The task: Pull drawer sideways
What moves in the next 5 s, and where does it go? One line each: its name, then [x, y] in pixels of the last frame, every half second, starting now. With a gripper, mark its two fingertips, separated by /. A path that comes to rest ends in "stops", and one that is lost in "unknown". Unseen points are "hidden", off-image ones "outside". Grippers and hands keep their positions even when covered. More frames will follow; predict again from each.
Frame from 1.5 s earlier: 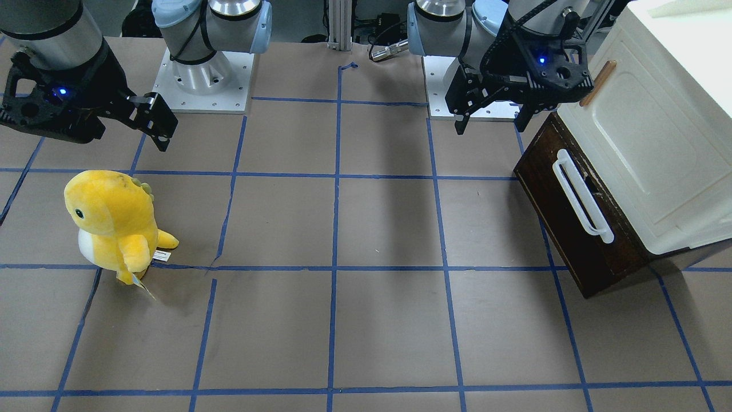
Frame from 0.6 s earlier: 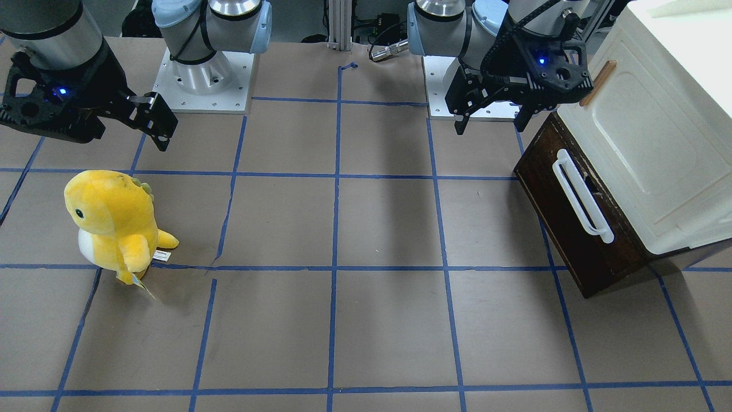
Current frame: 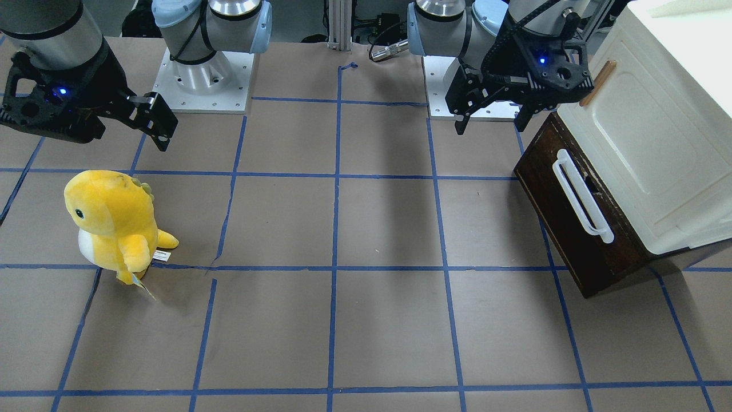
robot's left gripper: [515, 130]/[461, 133] [504, 149]/[451, 153] [495, 176]/[444, 185] [513, 189]/[469, 201] [548, 186]/[510, 194] [579, 184]/[541, 190] [590, 186]/[555, 190] [586, 188]/[557, 192] [579, 190]/[569, 191] [577, 190]/[567, 191] [572, 191]/[562, 192]

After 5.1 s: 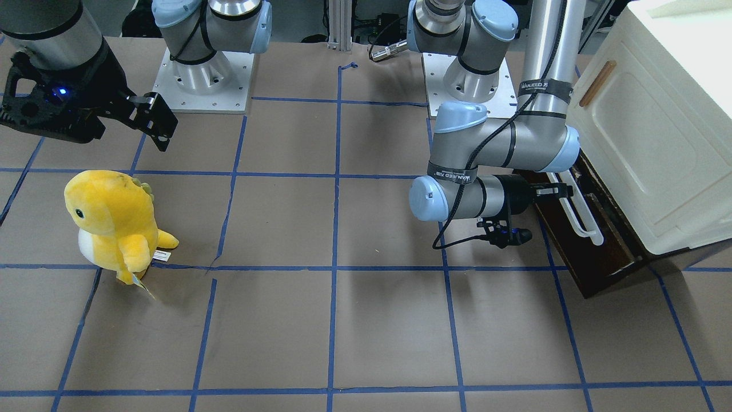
dark wooden drawer with white handle: [633, 195] [625, 196] [618, 197] [613, 198] [608, 198] [602, 199] [597, 200] [592, 201] stops
robot's left gripper: [571, 191]/[560, 192] [563, 192]/[553, 193] [556, 194]/[547, 195] [550, 194]/[541, 196] [547, 196]/[537, 197] [541, 197]/[532, 198] [536, 197]/[527, 198] [531, 198]/[523, 199] [529, 198]/[520, 199] [529, 198]/[520, 199] [533, 197]/[513, 200]

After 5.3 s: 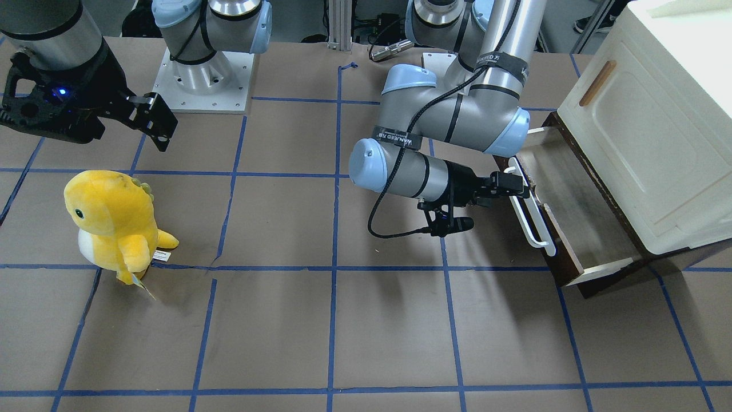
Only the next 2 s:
robot's left gripper: [528, 193]/[493, 202] [503, 180]/[457, 194] [491, 153]/[439, 164] [499, 132]/[448, 136] [507, 127]/[454, 128]

